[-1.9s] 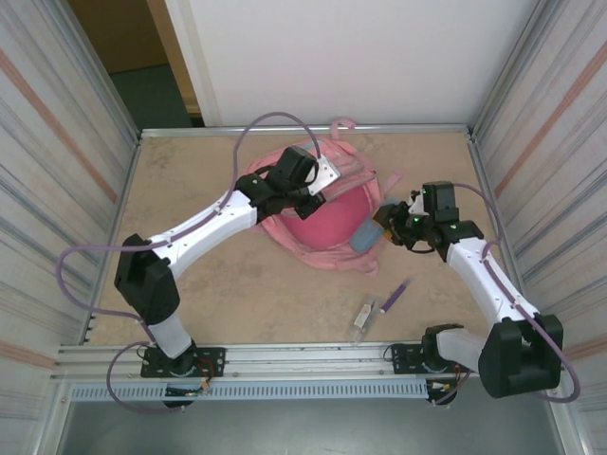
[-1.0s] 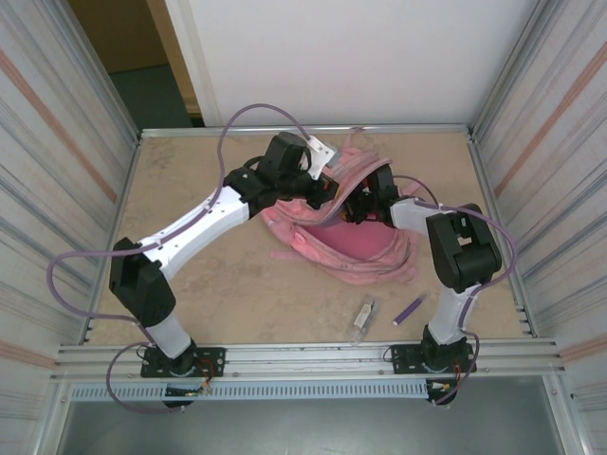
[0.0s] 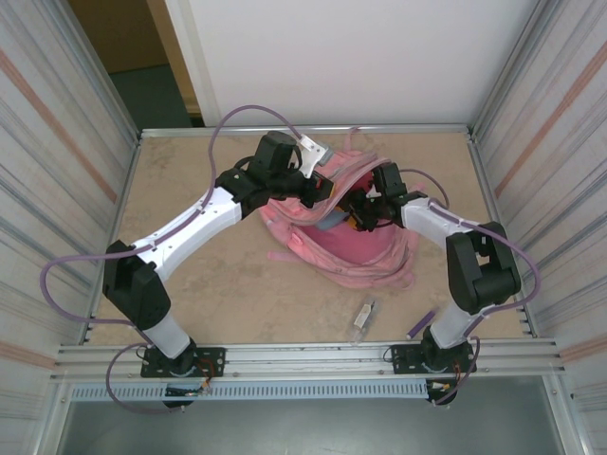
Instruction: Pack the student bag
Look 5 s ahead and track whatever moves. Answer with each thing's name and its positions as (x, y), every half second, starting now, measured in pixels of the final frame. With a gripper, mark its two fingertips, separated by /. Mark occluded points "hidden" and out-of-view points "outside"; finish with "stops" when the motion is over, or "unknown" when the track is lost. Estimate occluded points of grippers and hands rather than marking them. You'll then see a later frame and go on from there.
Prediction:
pink backpack: (340, 217) (338, 214) (337, 215) (332, 213) (329, 211) (319, 205) (309, 199) (309, 199) (316, 203) stops
robot's left gripper: (335, 184)/(335, 184) (337, 186)/(337, 186) (327, 189)/(327, 189) (322, 186)/(322, 186) (314, 203)/(322, 210) (266, 187)/(282, 189) (244, 174)/(263, 173) (269, 207)/(283, 206) (303, 243)/(318, 245) (253, 191)/(267, 187) (265, 195)/(271, 193)
robot's right gripper: (337, 206)/(346, 217) (326, 199)/(330, 205) (332, 204)/(340, 215) (367, 226)/(381, 234) (384, 224)/(400, 230) (366, 222)/(383, 227) (360, 222)/(377, 226) (343, 219)/(361, 222) (340, 205)/(356, 210) (320, 209)/(336, 212) (321, 223)/(338, 225)

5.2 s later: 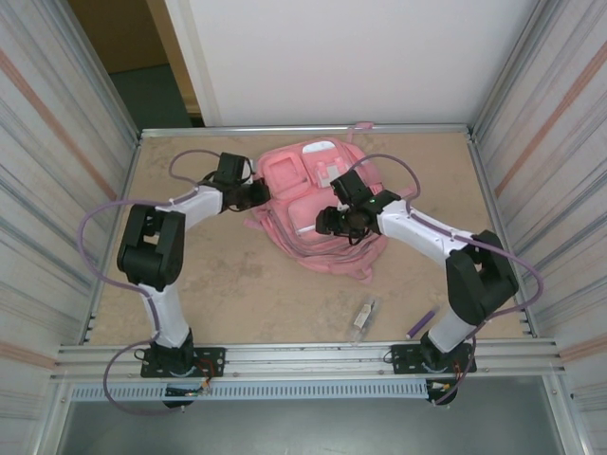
pink backpack: (319, 205) (314, 210) (312, 212) (313, 214) (314, 215) (314, 215) (312, 215) (310, 215) (309, 213) stops
robot's left gripper: (268, 194)/(269, 194) (270, 222)/(270, 222) (271, 233)/(271, 233) (275, 237)/(275, 237) (276, 241)/(276, 241) (275, 242)/(275, 242) (275, 242)/(275, 242) (268, 237)/(268, 237) (258, 230)/(258, 229) (249, 210)/(258, 198) (256, 242)/(266, 231)
robot's right gripper: (323, 225)/(339, 227) (335, 207)/(349, 209) (314, 221)/(330, 216) (287, 272)/(289, 253) (280, 264)/(281, 247) (288, 246)/(289, 245) (300, 243)/(301, 243) (318, 245)/(319, 245) (351, 243)/(352, 243) (322, 241)/(323, 240) (277, 238)/(278, 238)

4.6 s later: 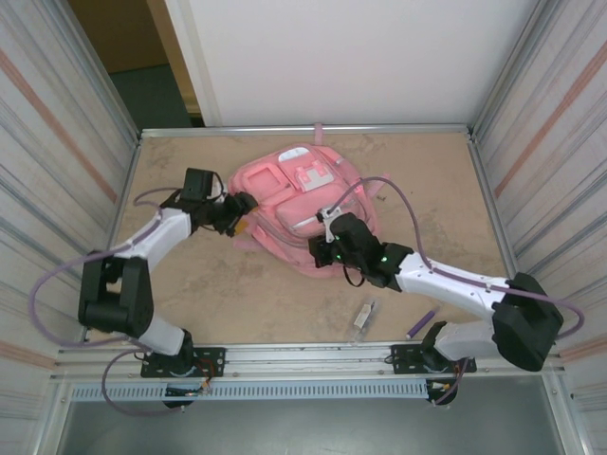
pink backpack: (307, 209) (309, 208) (311, 207) (310, 208) (303, 216) stops
robot's left gripper: (248, 221)/(259, 207) (258, 240)/(264, 233) (253, 231)/(253, 231) (246, 196)/(254, 186) (238, 235)/(249, 222) (247, 228)/(247, 228) (246, 221)/(247, 221) (240, 225)/(248, 215) (251, 225)/(262, 215) (254, 229)/(265, 218) (264, 220)/(264, 220)
robot's right gripper: (311, 237)/(312, 237) (275, 241)/(276, 240) (319, 235)/(319, 235) (301, 238)/(302, 238) (258, 237)/(259, 237) (272, 254)/(272, 253) (338, 241)/(339, 240) (351, 240)/(360, 236) (336, 233)/(345, 226) (321, 250)/(326, 240) (315, 249)/(320, 236)

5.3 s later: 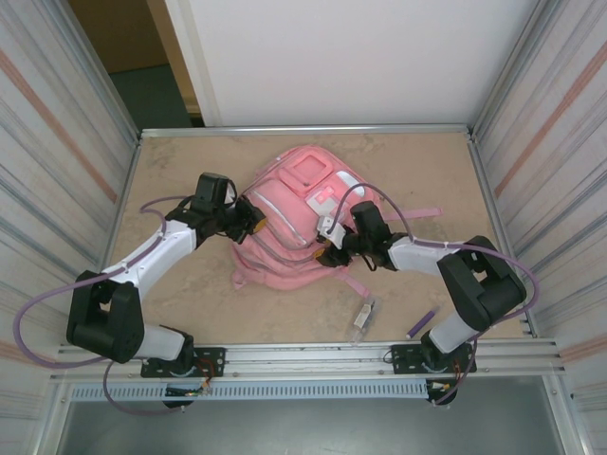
pink backpack: (303, 218) (305, 219) (307, 224) (311, 227) (312, 227) (315, 226) (319, 225) (321, 226) stops
robot's left gripper: (267, 218)/(267, 218) (269, 220)/(269, 220) (269, 222)/(269, 222) (266, 242)/(274, 236) (281, 276)/(296, 275) (285, 273)/(302, 273) (282, 266)/(297, 266) (279, 252)/(292, 255) (273, 244)/(290, 247) (273, 234)/(289, 233) (274, 235)/(283, 235)
robot's right gripper: (314, 252)/(318, 239) (309, 252)/(309, 252) (284, 274)/(286, 272) (303, 272)/(304, 261) (313, 260)/(313, 244) (312, 248)/(312, 242) (310, 243)/(310, 242) (310, 240)/(310, 239) (307, 238)/(307, 237) stops

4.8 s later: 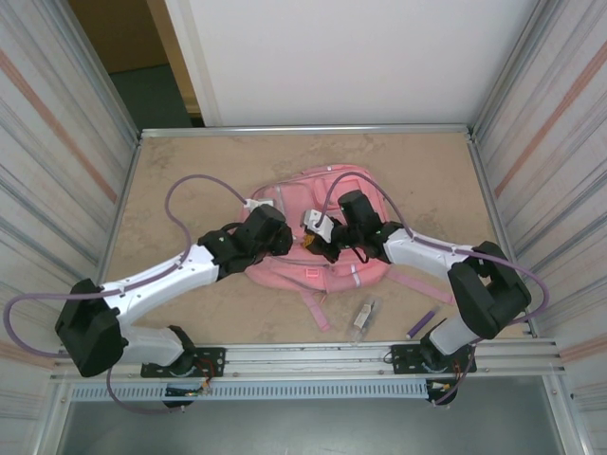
robot's left gripper: (274, 233)/(286, 232) (276, 240)/(288, 241) (275, 244)/(288, 245) (275, 242)/(277, 242) (268, 245)/(269, 245) (287, 248)/(287, 248) (304, 253)/(304, 253) (306, 253)/(306, 253) (272, 241)/(272, 241) (294, 250)/(294, 250) (310, 256)/(310, 256)
robot's right gripper: (303, 240)/(304, 240) (302, 242)/(302, 241) (301, 241)/(301, 241) (301, 242)/(301, 241) (312, 244)/(312, 243) (327, 229)/(327, 222) (325, 241)/(326, 225) (314, 253)/(314, 240) (328, 244)/(328, 241) (327, 245)/(328, 228) (313, 259)/(315, 244)

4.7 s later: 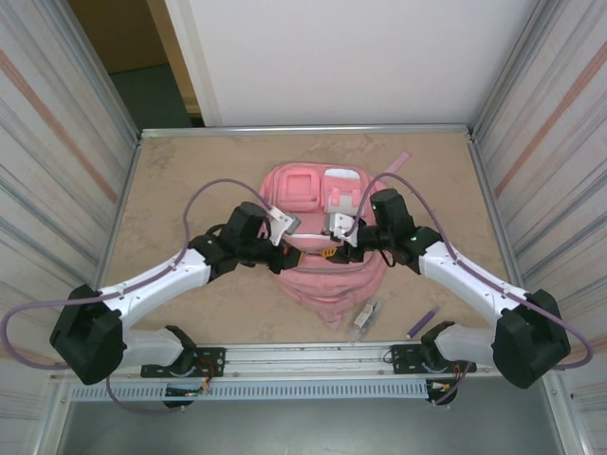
robot's left gripper: (304, 255)/(304, 255) (307, 254)/(307, 254) (266, 243)/(266, 243) (299, 254)/(309, 264) (296, 253)/(307, 261) (309, 263)/(315, 269) (307, 256)/(307, 256) (309, 261)/(310, 261) (306, 260)/(316, 270) (310, 257)/(322, 263) (304, 257)/(304, 257)
robot's right gripper: (321, 248)/(323, 231) (319, 256)/(320, 248) (330, 251)/(330, 246) (328, 254)/(328, 248) (328, 255)/(329, 250) (328, 254)/(329, 249) (324, 260)/(327, 243) (324, 257)/(324, 254) (325, 253)/(325, 252) stops

